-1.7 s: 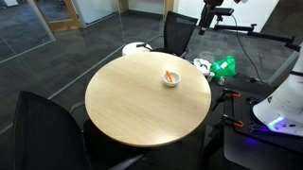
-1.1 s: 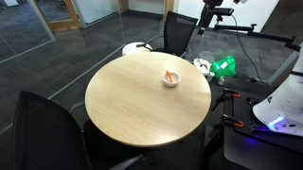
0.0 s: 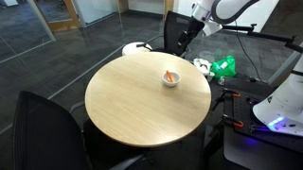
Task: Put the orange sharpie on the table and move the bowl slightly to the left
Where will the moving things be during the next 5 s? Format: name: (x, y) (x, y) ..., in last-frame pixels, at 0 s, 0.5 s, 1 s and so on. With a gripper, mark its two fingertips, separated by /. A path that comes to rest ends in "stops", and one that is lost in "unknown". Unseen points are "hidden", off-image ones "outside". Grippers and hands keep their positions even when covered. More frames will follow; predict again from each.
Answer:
orange sharpie: (169, 76) (169, 76) (169, 76) (169, 76) (169, 76) (169, 76) (169, 76) (169, 76) (168, 77) (169, 77) (174, 71)
gripper: (187, 44)/(179, 48) (183, 56)/(174, 60) (181, 64)/(172, 67) (181, 64)/(172, 67) (180, 67)/(171, 71) (178, 70)/(170, 74) (175, 72)/(168, 75) (173, 74)/(166, 77) (169, 76)/(167, 77) (168, 76)/(166, 76) (171, 68)/(169, 69)

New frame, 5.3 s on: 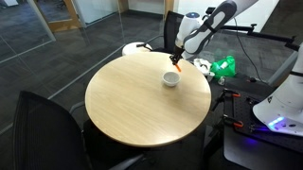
orange sharpie: (177, 67) (184, 59) (183, 61) (180, 65) (178, 67) (177, 69) stops
gripper: (175, 63)/(174, 64) (182, 56)/(181, 57) (181, 59)/(179, 60) (178, 63)/(177, 65) (176, 67)/(175, 68) (176, 66)/(172, 70) (176, 64)/(169, 68) (173, 61)/(166, 66) (172, 60)/(165, 66) (172, 66)/(164, 71) (172, 72)/(163, 77)

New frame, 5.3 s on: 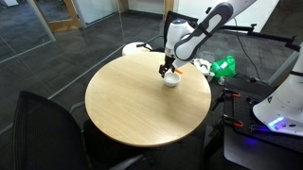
gripper: (172, 72)/(163, 77) (172, 72)/(162, 78) (166, 78)/(156, 83) (167, 80)/(155, 84) (169, 78)/(157, 82) (172, 76)/(160, 80) (173, 77)/(163, 81) (173, 78)/(163, 82) (170, 80)/(164, 82) (166, 80)/(165, 81) (164, 80)/(163, 81)

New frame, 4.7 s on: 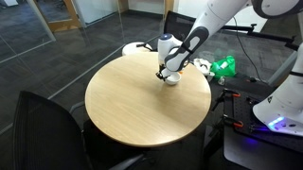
white bowl: (172, 77) (169, 78) (165, 81) (160, 83) (155, 86) (151, 89) (150, 91) stops
gripper: (165, 80)/(164, 81) (163, 81)/(162, 81) (159, 84)/(158, 84) (154, 87)/(153, 88) (150, 91)/(149, 92) (147, 95)/(146, 96) (145, 99)/(144, 100) (146, 95)/(143, 99) (145, 91)/(141, 99) (146, 87)/(139, 98) (154, 84)/(146, 95)

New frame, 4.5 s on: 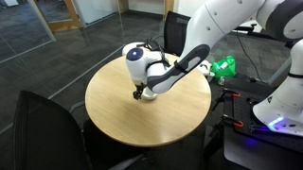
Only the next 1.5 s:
gripper: (146, 87)/(140, 98) (155, 84)/(147, 95) (166, 82)/(157, 91) (175, 80)/(166, 89)

